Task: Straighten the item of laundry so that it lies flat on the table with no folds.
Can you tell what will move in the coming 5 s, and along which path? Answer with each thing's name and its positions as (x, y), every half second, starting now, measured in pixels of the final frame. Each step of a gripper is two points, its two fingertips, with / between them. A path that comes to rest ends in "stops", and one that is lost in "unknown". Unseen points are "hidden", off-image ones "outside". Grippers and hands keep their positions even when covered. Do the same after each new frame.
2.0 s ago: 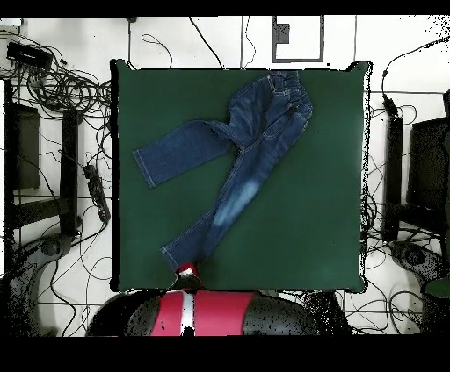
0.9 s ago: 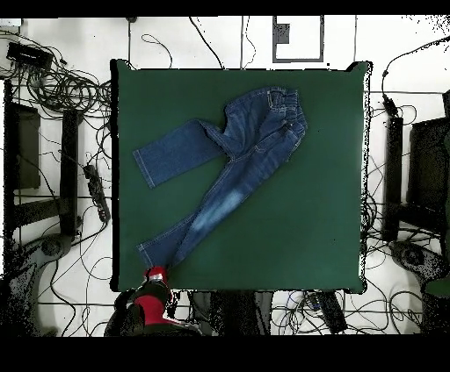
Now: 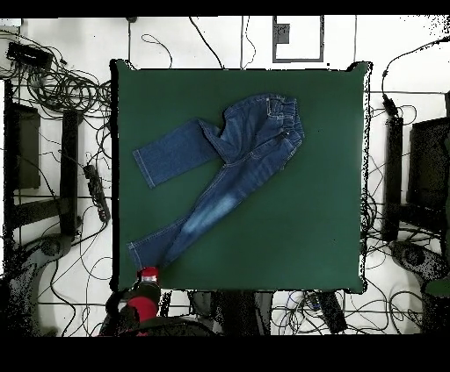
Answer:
gripper: (160, 268)/(160, 268) (170, 272)/(172, 284) (184, 278)/(186, 291) (205, 264)/(208, 278) (211, 232)/(214, 246) (209, 212)/(212, 226) (208, 188)/(213, 203) (203, 157)/(208, 172) (174, 133)/(180, 147) (150, 123)/(158, 136) (148, 125)/(155, 138)

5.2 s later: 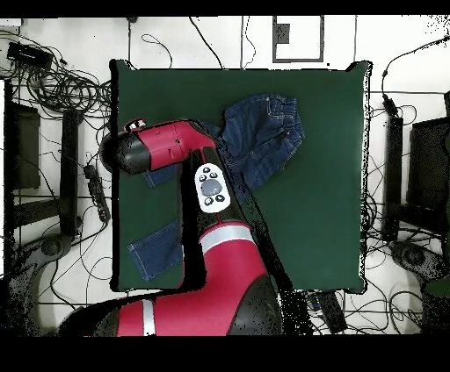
gripper: (149, 126)/(156, 138) (152, 127)/(159, 139) (156, 129)/(163, 142) (164, 134)/(169, 146) (164, 133)/(169, 146) (167, 140)/(167, 140) (167, 140)/(167, 140) (176, 155)/(176, 155) (198, 165)/(198, 165) (183, 169)/(183, 169) (162, 173)/(162, 173)

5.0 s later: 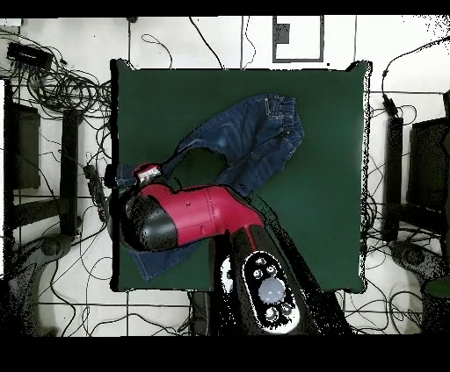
gripper: (160, 173)/(160, 173) (148, 175)/(148, 175) (149, 183)/(149, 183) (152, 185)/(152, 185) (160, 190)/(160, 190) (180, 199)/(180, 199) (196, 201)/(203, 212) (198, 202)/(204, 213) (224, 188)/(229, 201) (264, 170)/(267, 184) (281, 134)/(285, 147)

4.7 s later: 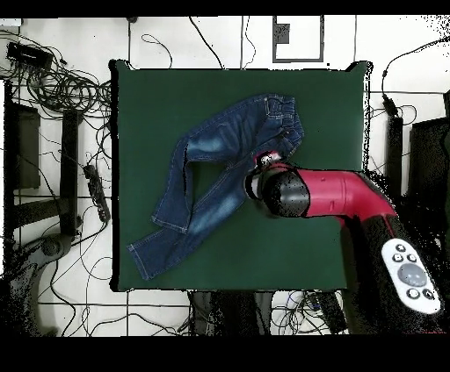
blue denim jeans: (219, 176) (219, 176) (219, 176) (219, 176) (223, 175) (237, 171) (251, 169) stops
gripper: (270, 161)/(274, 175) (281, 129)/(285, 143) (278, 128)/(282, 141) (278, 126)/(282, 139) (283, 125)/(286, 137) (316, 131)/(319, 143) (373, 156)/(378, 168) (391, 171)/(397, 184) (371, 179)/(377, 192) (348, 194)/(355, 207) (322, 196)/(329, 209)

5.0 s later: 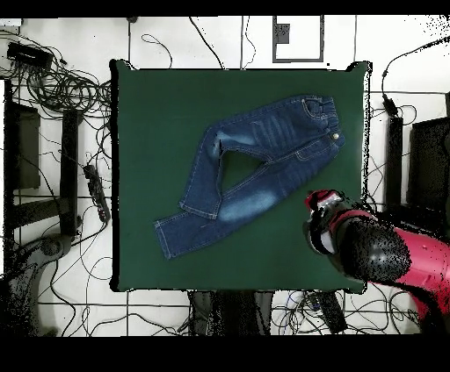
gripper: (321, 196)/(328, 209) (295, 191)/(304, 203) (260, 183)/(272, 194) (225, 166)/(237, 176) (209, 165)/(220, 174) (211, 169)/(221, 179) (222, 173)/(230, 183) (218, 180)/(227, 190) (218, 180)/(227, 190) (215, 180)/(224, 190) (209, 180)/(218, 191)

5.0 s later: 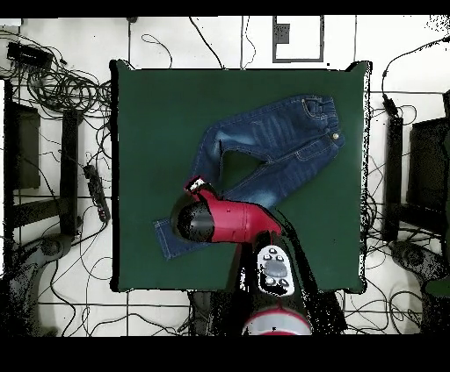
gripper: (208, 180)/(217, 191) (213, 186)/(222, 197) (212, 195)/(222, 206) (210, 200)/(219, 210) (210, 203)/(218, 212) (210, 202)/(219, 212) stops

